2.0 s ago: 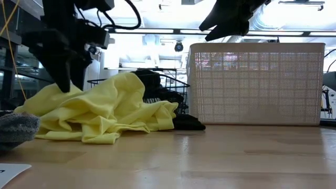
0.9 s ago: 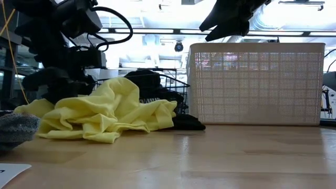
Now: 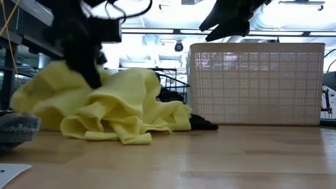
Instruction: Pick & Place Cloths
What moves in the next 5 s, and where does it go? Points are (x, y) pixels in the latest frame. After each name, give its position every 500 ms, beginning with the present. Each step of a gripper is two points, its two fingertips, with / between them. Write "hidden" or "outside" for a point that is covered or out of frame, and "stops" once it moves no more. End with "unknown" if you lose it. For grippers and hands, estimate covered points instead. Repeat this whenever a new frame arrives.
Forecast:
yellow shirt: (101, 103) (105, 63) (123, 38) (135, 30) (141, 27) (142, 26) (144, 22) (147, 17) (145, 19) (148, 23) (164, 21)
black sock: (165, 121) (157, 121) stops
robot's left gripper: (100, 91)/(98, 90) (110, 35)/(108, 32) outside outside outside outside outside outside outside outside outside
robot's right gripper: (201, 30)/(207, 40) (201, 30)/(207, 40) (202, 29)/(207, 39) outside outside outside/(170, 0) outside outside outside outside outside

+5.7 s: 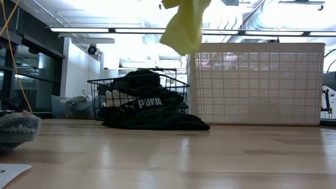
yellow shirt: (186, 18) (218, 32) (229, 52) (236, 73) (243, 87) (246, 92) stops
robot's left gripper: outside (116, 22)/(118, 20) (114, 25)/(117, 24) (114, 25)/(117, 24) (114, 25)/(117, 24) (114, 25)/(117, 24) (114, 25)/(116, 24) (113, 26)/(115, 24) (115, 25)/(118, 23) (118, 39)/(122, 37) (121, 57)/(121, 53)
robot's right gripper: outside outside/(225, 0) (230, 26)/(233, 26) (243, 55)/(246, 55) (246, 79)/(249, 79) (242, 89)/(246, 89) (231, 93)/(240, 93) (230, 81)/(242, 83) (234, 61)/(244, 65) (235, 46)/(245, 52) (233, 43)/(243, 49)

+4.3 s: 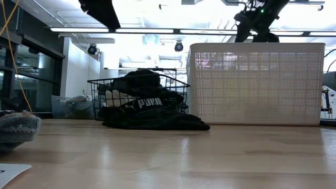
black sock: (156, 121) (156, 121) (156, 121) (156, 121) (156, 121) (158, 121) (156, 121) (150, 107) (129, 77) (116, 52) (110, 39)
robot's left gripper: (116, 29)/(119, 27) (120, 51)/(124, 46) (123, 67)/(122, 65) (123, 95)/(122, 98) (123, 112)/(125, 117) (122, 126)/(126, 129) (121, 131)/(121, 131) (122, 97)/(122, 97) (120, 39)/(120, 39) (117, 1)/(117, 1) outside
robot's right gripper: (234, 50)/(245, 55) (233, 44)/(244, 50) (232, 42)/(242, 48) stops

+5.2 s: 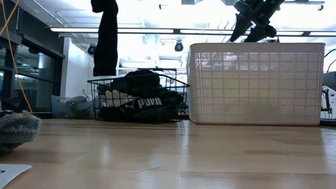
black sock: (106, 35) (99, 47) (92, 60) (90, 74) (81, 88) (78, 96) (80, 99) (81, 102) stops
robot's left gripper: outside (93, 0)/(93, 0) (89, 24)/(89, 24) (89, 47)/(89, 47) (77, 72)/(77, 72) (75, 83)/(75, 83) (87, 87)/(87, 87) (85, 101)/(85, 101) (85, 102)/(85, 102) (87, 102)/(87, 102) (84, 105)/(84, 105)

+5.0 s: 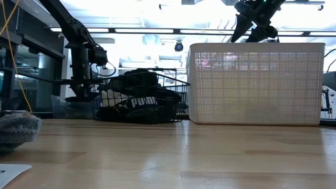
robot's left gripper: (84, 105)/(84, 105) (84, 106)/(87, 106) (83, 98)/(93, 96) (88, 88)/(96, 87) (97, 88)/(97, 88) (88, 99)/(88, 99) (85, 102)/(85, 102) (90, 91)/(94, 91) (91, 77)/(99, 74) (88, 59)/(92, 53) (77, 41)/(72, 31)

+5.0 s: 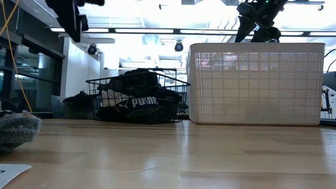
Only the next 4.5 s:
grey and blue rolled socks: (16, 131) (16, 131) (16, 131) (16, 131) (16, 131) (16, 131) (14, 131) (12, 130) (24, 84) (100, 40)
robot's left gripper: (77, 41)/(72, 31) (59, 31)/(42, 15) (44, 56)/(14, 40) (52, 68)/(17, 50) (44, 91)/outside (27, 101)/outside (26, 124)/outside outside outside (103, 29)/(103, 29)
robot's right gripper: (236, 44)/(246, 51) (236, 44)/(246, 51) (235, 42)/(245, 49) (235, 36)/(243, 45) (238, 29)/(244, 39) (244, 22)/(248, 34) (245, 18)/(249, 30) stops

